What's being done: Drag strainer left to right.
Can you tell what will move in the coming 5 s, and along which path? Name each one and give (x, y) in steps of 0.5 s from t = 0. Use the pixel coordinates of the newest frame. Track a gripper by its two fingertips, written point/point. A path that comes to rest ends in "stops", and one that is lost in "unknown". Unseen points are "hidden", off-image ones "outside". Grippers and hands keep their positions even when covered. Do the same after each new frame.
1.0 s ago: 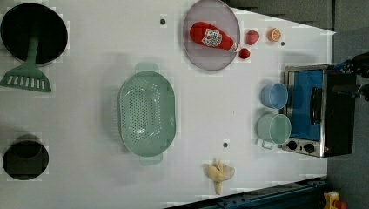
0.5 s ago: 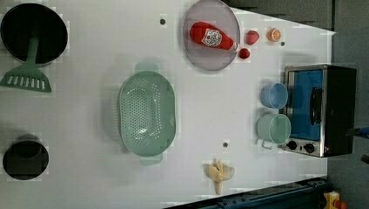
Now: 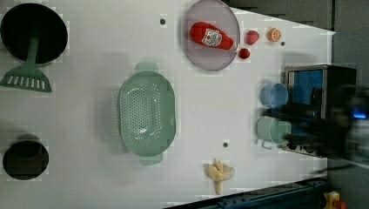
green oval strainer: (146, 114) (146, 114) (147, 114) (151, 118) (168, 115) (178, 115) (194, 114) (213, 108) (239, 110) (249, 111) (249, 111)
black robot gripper: (262, 114)/(282, 138) (173, 127)/(191, 155) (157, 111)/(164, 141) (159, 111)/(166, 139) (169, 102)/(173, 128) (179, 108)/(182, 135) (197, 106)/(199, 132) (218, 100)/(218, 125) (237, 104)/(238, 127) (247, 106)/(249, 128) (250, 103)/(255, 126)

